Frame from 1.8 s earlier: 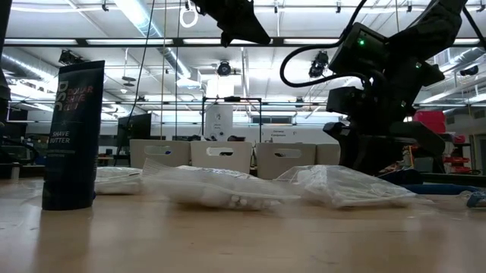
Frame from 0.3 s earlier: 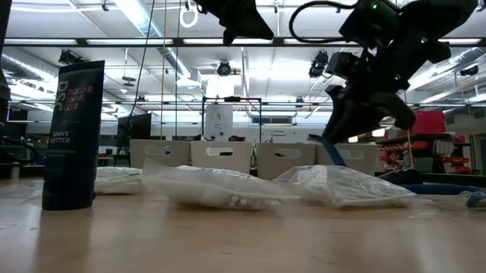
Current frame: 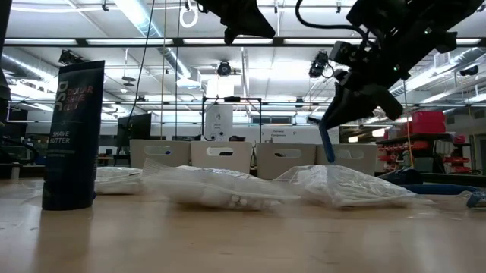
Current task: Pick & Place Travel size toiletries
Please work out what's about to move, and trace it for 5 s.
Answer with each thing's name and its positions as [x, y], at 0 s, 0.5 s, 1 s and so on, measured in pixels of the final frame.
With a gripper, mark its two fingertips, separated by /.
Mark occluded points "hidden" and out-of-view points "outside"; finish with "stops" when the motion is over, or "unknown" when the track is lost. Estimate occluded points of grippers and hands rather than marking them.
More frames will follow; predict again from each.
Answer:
slim blue razor: [324, 137] [320, 131] [319, 128] [322, 121] [330, 125] hidden hidden hidden hidden hidden hidden
robot's right gripper: [325, 126]/[323, 122] [326, 116]/[325, 112] [328, 114]/[328, 110] [332, 109]/[333, 105] [339, 116]/[341, 112] [337, 119]/[340, 109] [330, 120]/[334, 111] [313, 113]/[314, 111] [314, 98]/[308, 101] [323, 83]/[311, 89] [354, 54]/[340, 64]

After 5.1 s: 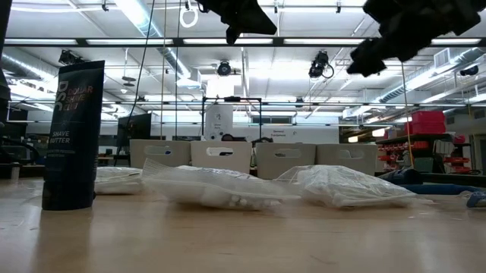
small dark toiletry tube: [398, 179] [398, 179] [398, 179] [398, 179] [398, 179] [398, 179] [398, 179] [393, 176] [365, 161] [335, 141] [318, 125]
robot's right gripper: [367, 62]/[349, 73] [407, 92]/[375, 98] [419, 122]/[374, 119] [420, 134]/[378, 121] [420, 156]/[382, 143] [417, 182]/[383, 171] [411, 189]/[386, 182] [409, 189]/[386, 182] [376, 170]/[356, 160] [337, 146]/[322, 134] [314, 128]/[304, 116]

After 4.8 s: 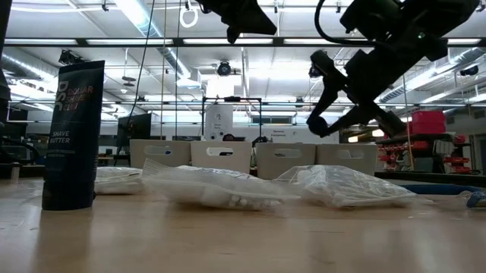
small dark toiletry tube: [318, 126] [317, 123] [323, 125] [324, 126] [307, 115] [293, 115] [289, 123] hidden hidden hidden hidden
robot's right gripper: [320, 134]/[309, 123] [310, 121]/[304, 110] [323, 129]/[318, 120] [329, 134]/[324, 125] [300, 116]/[298, 106] [287, 114]/[285, 104] [283, 125]/[281, 116] [283, 127]/[280, 114] [283, 128]/[279, 110] [276, 93]/[277, 81] [281, 48]/[284, 40]

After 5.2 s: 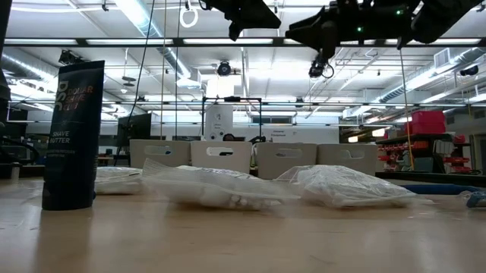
robot's right gripper: [286, 34]/[290, 27] [297, 39]/[290, 35] [322, 58]/[306, 57] [374, 94]/[347, 92] [396, 100]/[362, 90] [428, 134]/[389, 123] [424, 176]/[390, 162] [435, 190]/[406, 176] [430, 196]/[412, 187] [426, 195]/[416, 189] [426, 194]/[417, 190]

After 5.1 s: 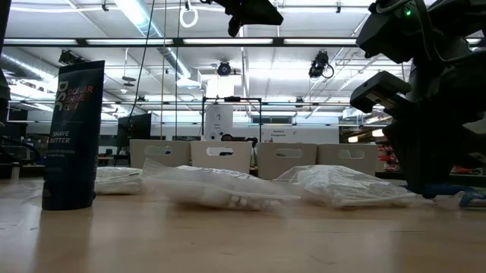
blue razor with clear cap: [446, 193] [432, 179] [418, 160] [402, 132] [368, 102] [335, 67] [322, 49] [319, 42] [316, 33] [316, 67] [329, 88]
robot's right gripper: [425, 194]/[417, 190] [410, 189]/[402, 185] [399, 151]/[392, 146] [397, 128]/[390, 123] [364, 123]/[358, 118] [333, 73]/[329, 69] [326, 59]/[324, 56] [321, 48]/[321, 49] [318, 37]/[318, 40] [317, 68]/[319, 70] [330, 88]/[332, 89]

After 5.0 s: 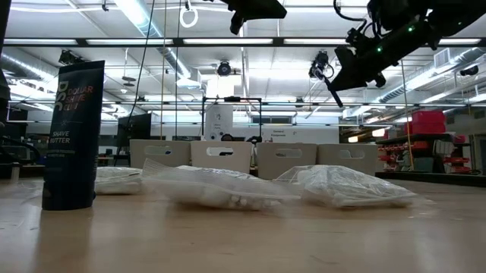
blue razor with clear cap: [329, 88] [331, 113] [331, 133] [334, 138] hidden hidden hidden hidden hidden hidden hidden
robot's left gripper: [285, 15]/[286, 13] [285, 15]/[286, 13] [285, 15]/[286, 14] [284, 17]/[285, 15] [282, 20]/[283, 19] [277, 9]/[278, 7] outside outside outside stops
robot's right gripper: [330, 88]/[332, 89] [333, 112]/[335, 112] [333, 139]/[335, 138] [334, 139]/[337, 139] [336, 143]/[344, 141] [335, 128]/[342, 122] [321, 94]/[323, 94] [321, 76]/[313, 81] [313, 104]/[299, 109] [320, 152]/[299, 151] [321, 184]/[298, 175]

